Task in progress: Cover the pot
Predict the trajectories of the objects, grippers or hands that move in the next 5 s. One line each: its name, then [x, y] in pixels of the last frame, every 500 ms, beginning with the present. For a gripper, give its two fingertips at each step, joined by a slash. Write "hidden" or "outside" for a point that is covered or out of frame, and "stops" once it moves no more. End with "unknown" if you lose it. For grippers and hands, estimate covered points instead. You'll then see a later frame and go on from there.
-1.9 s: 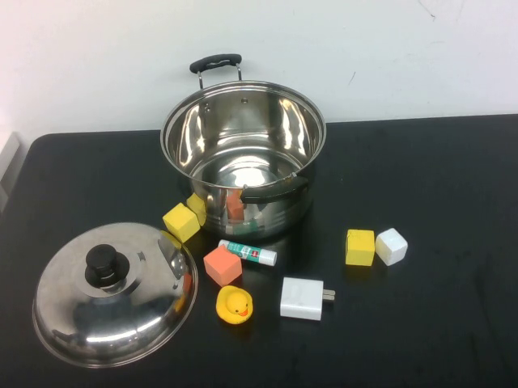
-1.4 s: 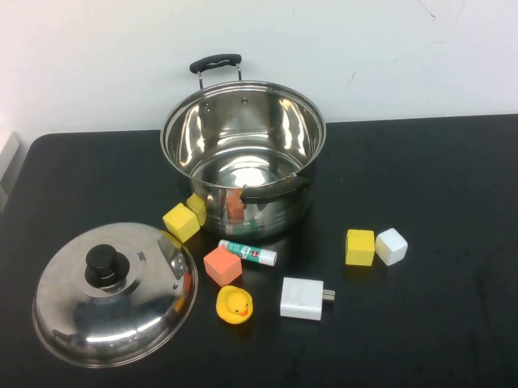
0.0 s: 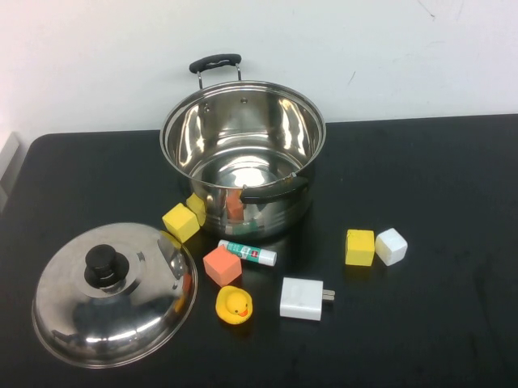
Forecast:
steel pot lid with black knob: [115, 294] [115, 294] [115, 294] [115, 294] [115, 294] [108, 292] [81, 260] [87, 172] [178, 107] [232, 119] [243, 125]
robot's left gripper: outside outside outside [22, 171]/[71, 170] [77, 227]/[118, 229] [89, 240]/[114, 240] [63, 205]/[91, 207] [39, 83]/[74, 85] [195, 36]/[222, 42] [242, 56]/[266, 62] [246, 69]/[269, 73]

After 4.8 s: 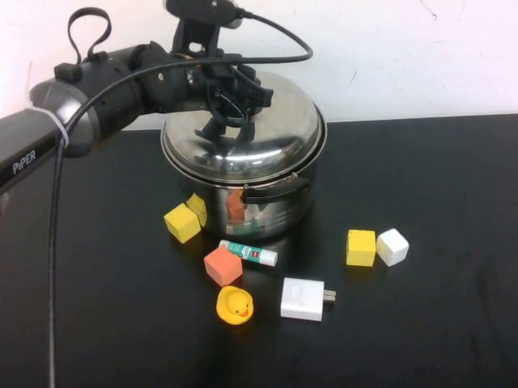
robot's left gripper: [245, 69]/[268, 73] [248, 72]/[271, 77] [250, 80]/[272, 86] [241, 56]/[274, 67] outside outside outside [22, 307]/[22, 307] [16, 299]/[16, 299] outside [12, 386]/[12, 386]

